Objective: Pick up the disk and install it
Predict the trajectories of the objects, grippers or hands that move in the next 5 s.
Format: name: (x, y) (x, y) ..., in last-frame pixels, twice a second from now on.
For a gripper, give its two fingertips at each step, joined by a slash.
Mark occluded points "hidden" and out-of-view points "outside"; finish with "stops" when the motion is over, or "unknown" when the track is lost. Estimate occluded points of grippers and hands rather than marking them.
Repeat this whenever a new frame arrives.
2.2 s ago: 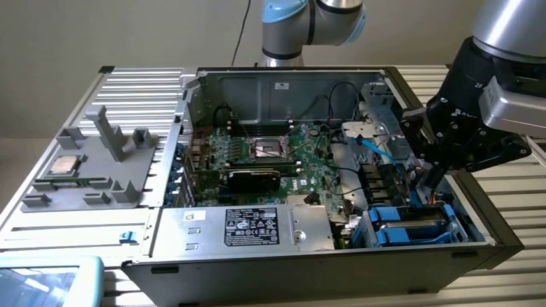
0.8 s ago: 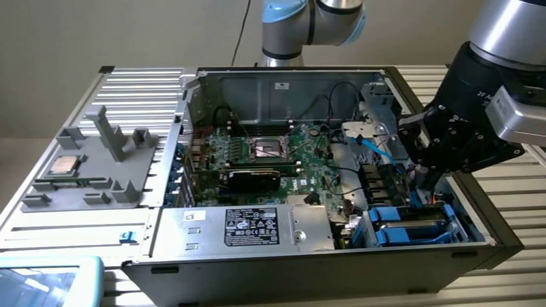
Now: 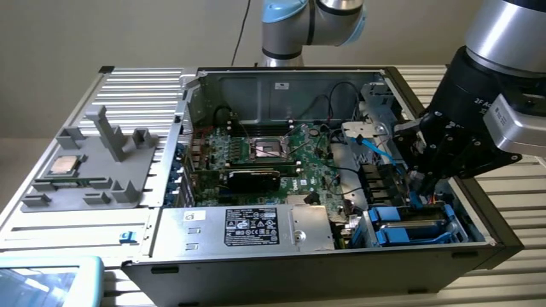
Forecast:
gripper: (422, 187)/(423, 188) (417, 187)/(417, 187) (417, 189)/(417, 189) (416, 192)/(416, 192) (415, 194)/(415, 194) (415, 193)/(415, 193) (419, 199)/(420, 199) stops

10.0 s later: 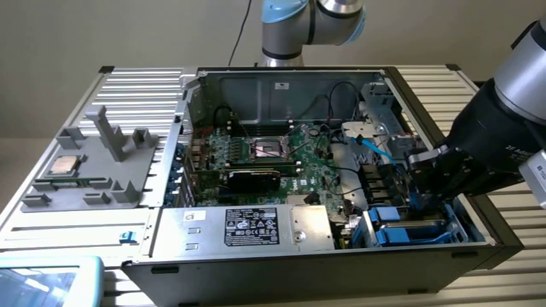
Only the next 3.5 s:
gripper: (426, 202)/(426, 202) (424, 202)/(425, 202) (423, 203)/(424, 203) (426, 199)/(426, 199) (430, 195)/(430, 195) (433, 191)/(433, 191) (432, 185)/(432, 185) (430, 175)/(430, 175)

